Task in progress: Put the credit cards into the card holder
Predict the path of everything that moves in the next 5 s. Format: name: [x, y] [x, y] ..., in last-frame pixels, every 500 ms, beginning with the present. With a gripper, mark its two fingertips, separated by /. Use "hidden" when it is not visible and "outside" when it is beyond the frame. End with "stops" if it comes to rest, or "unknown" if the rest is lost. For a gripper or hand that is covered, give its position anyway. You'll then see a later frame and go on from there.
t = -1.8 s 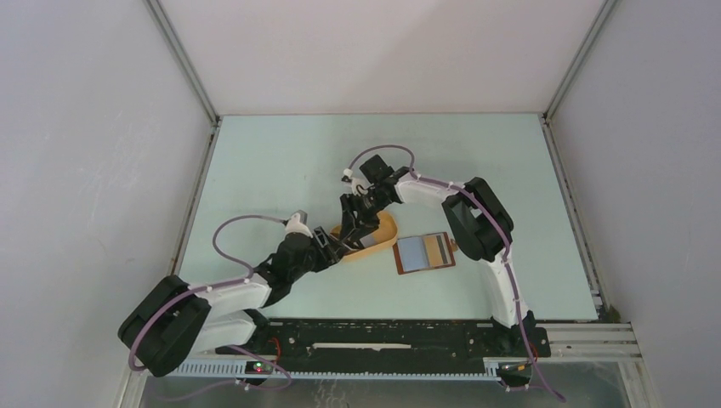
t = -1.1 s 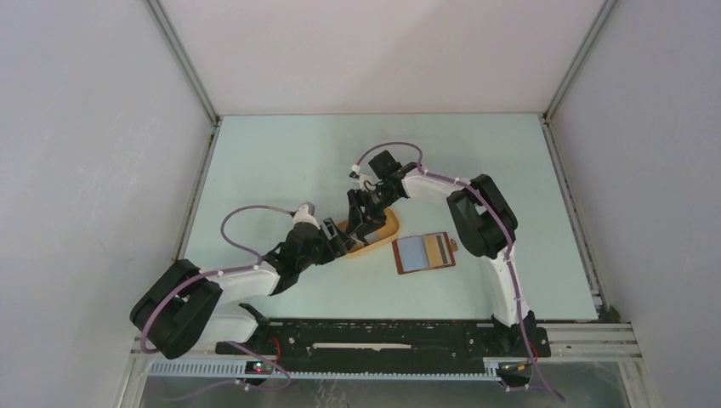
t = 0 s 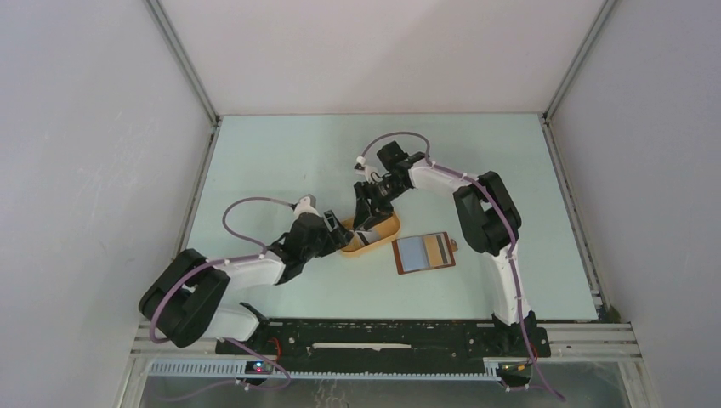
white card with black stripe: [364, 237] [361, 237] [358, 237] [357, 239] [357, 240] [358, 241] [356, 242] [356, 242] [356, 241] [356, 229] [361, 222]
robot's right gripper: [354, 229]/[365, 228] [355, 230]/[361, 228] [360, 223]/[361, 223] [364, 226]/[370, 222] [366, 231]/[377, 224] [358, 237]/[368, 233] [357, 233]/[366, 233] [355, 235]/[362, 237] [356, 239]/[360, 239] [365, 226]/[365, 226] [371, 225]/[371, 225]

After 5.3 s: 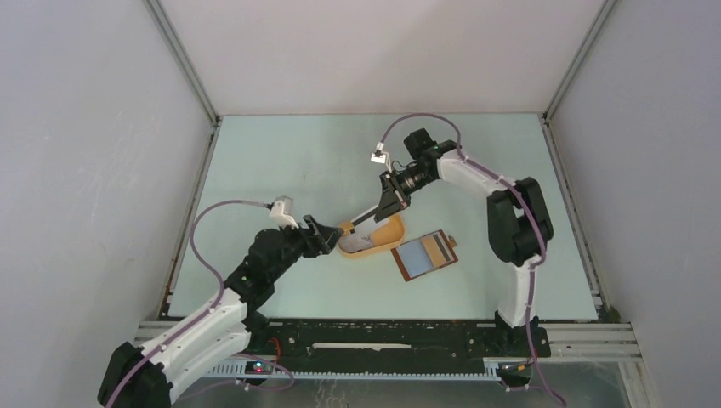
white card with black stripe: [364, 218] [389, 236] [403, 255] [414, 263] [403, 251] [398, 246] [396, 253] [393, 261] [398, 258] [422, 250] [436, 247]
robot's left gripper: [324, 231]/[341, 229] [344, 235]/[357, 255] [372, 255]/[381, 281] [386, 258]/[391, 281] [394, 252]/[398, 262] [393, 250]/[393, 250] [390, 256]/[390, 256] [390, 261]/[390, 261] [382, 245]/[388, 259] [374, 248]/[387, 260] [395, 266]/[405, 271]
robot's right gripper: [376, 219]/[376, 219] [398, 228]/[398, 228] [417, 253]/[417, 253] [419, 260]/[419, 260] [410, 249]/[410, 249] [407, 247]/[407, 247] [409, 252]/[404, 236] [403, 261]/[402, 256] [405, 258]/[405, 258] [434, 238]/[434, 238] [444, 246]/[444, 246]

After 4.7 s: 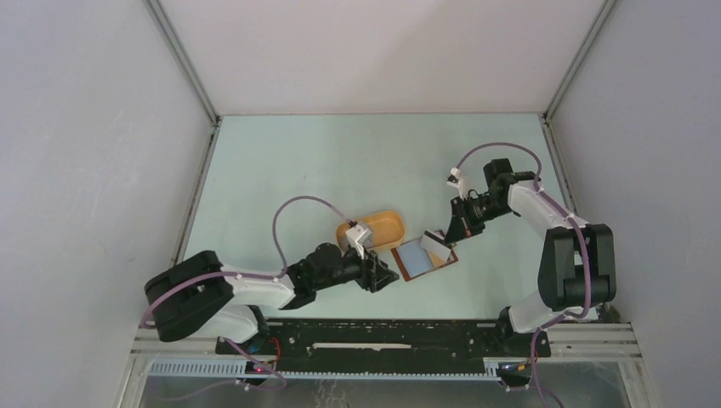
white card with black stripe: [436, 246] [436, 249] [433, 250] [430, 249] [427, 247] [425, 247] [422, 246] [419, 247] stops
robot's left gripper: [388, 266]/[398, 274] [394, 266]/[405, 269] [401, 268]/[408, 268] [403, 267]/[409, 266] [403, 266]/[408, 265] [400, 265]/[407, 263] [397, 262]/[404, 260] stops
robot's right gripper: [444, 243]/[444, 243] [445, 246]/[445, 246] [444, 248]/[444, 248] [440, 247]/[440, 247] [435, 244]/[435, 244] [433, 244]/[433, 244] [429, 243]/[429, 243] [427, 243]/[427, 243] [424, 246]/[424, 246] stops

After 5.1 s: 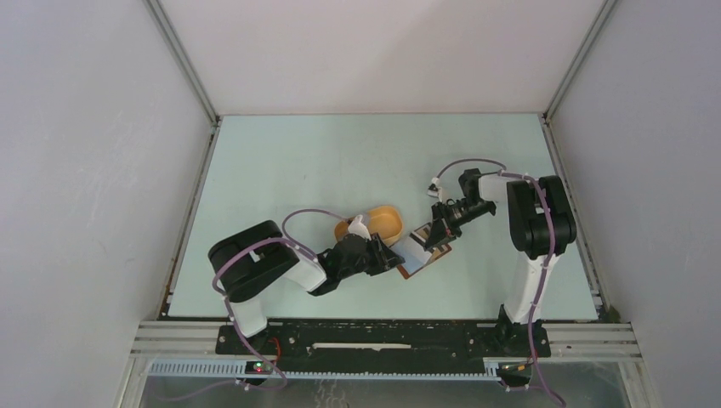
brown open card holder: [421, 250] [421, 249] [421, 249] [421, 249] [421, 249] [421, 249] [421, 249] [409, 258] stops
white card with black stripe: [417, 249] [418, 247] [416, 248] [416, 249] [414, 250] [413, 252] [412, 252] [400, 260] stops
robot's left gripper: [398, 260]/[402, 259] [399, 260]/[403, 258] [400, 259]/[404, 258] [400, 260]/[404, 259] [401, 260]/[404, 259] [401, 260]/[404, 259] [400, 260]/[404, 259] [386, 267]/[393, 265] [370, 261]/[380, 262] [328, 233]/[351, 238] [324, 248]/[343, 250]
robot's right gripper: [425, 247]/[425, 247] [423, 246]/[423, 246] [420, 249]/[420, 249] [420, 250]/[423, 250] [422, 248]/[426, 248] [418, 252]/[423, 252] [416, 256]/[421, 254] [424, 243]/[428, 238] [432, 217]/[438, 206] [422, 227]/[431, 207] [403, 255]/[408, 239]

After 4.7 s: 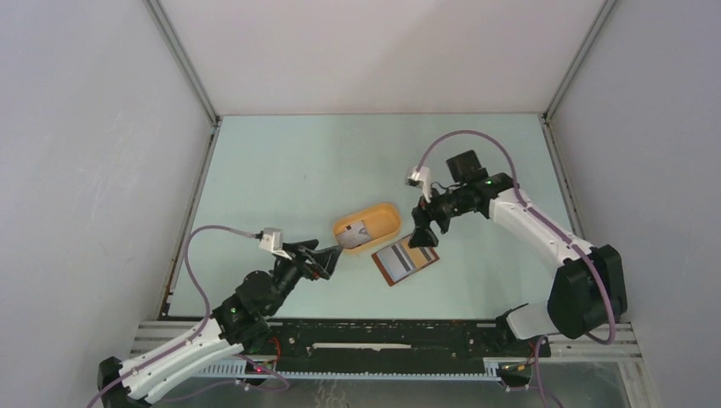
robot's left gripper: [318, 240]/[340, 245] [337, 250]/[350, 251] [356, 270]/[359, 269] [374, 269]/[376, 269] [379, 270]/[381, 269] [385, 265]/[387, 264] [385, 264]/[388, 263] [386, 264]/[389, 263] [387, 264]/[390, 262] [389, 263]/[392, 261] [395, 257]/[398, 256]
robot's right gripper: [409, 244]/[416, 224] [397, 264]/[401, 251] [402, 267]/[404, 265] [406, 260]/[406, 260] [407, 262]/[407, 262] [408, 261]/[408, 261] [408, 262]/[408, 262] [408, 262]/[408, 262] [407, 262]/[407, 262] [407, 262]/[407, 262] [411, 253]/[412, 252]

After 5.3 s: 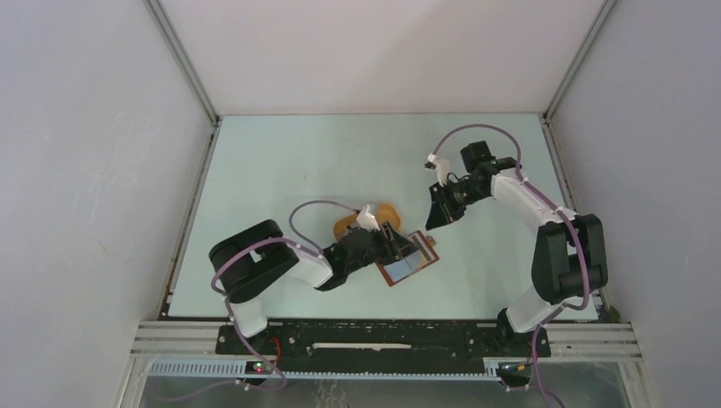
orange oval tray: [367, 228] [367, 228] [367, 228] [367, 228] [368, 228] [368, 229] [362, 229] [354, 226] stops
silver printed card: hidden hidden hidden [354, 235] [354, 235] [355, 235] [348, 236] [341, 232] stops
robot's left gripper: [410, 249]/[418, 246] [408, 244]/[418, 244] [350, 234]/[371, 237] [323, 245]/[340, 242] [329, 249]/[340, 246] [335, 250]/[341, 248] [337, 253]/[342, 251] [337, 252]/[342, 251] [318, 237]/[334, 232] [313, 236]/[324, 233] [322, 237]/[325, 236]
robot's right gripper: [426, 228]/[427, 227] [431, 219]/[434, 216] [405, 230]/[409, 220] [366, 225]/[375, 220] [360, 229]/[372, 226] [355, 227]/[367, 223] [349, 229]/[360, 226] [345, 239]/[354, 238] [346, 235]/[354, 235] [350, 230]/[359, 230] [347, 220]/[357, 219]

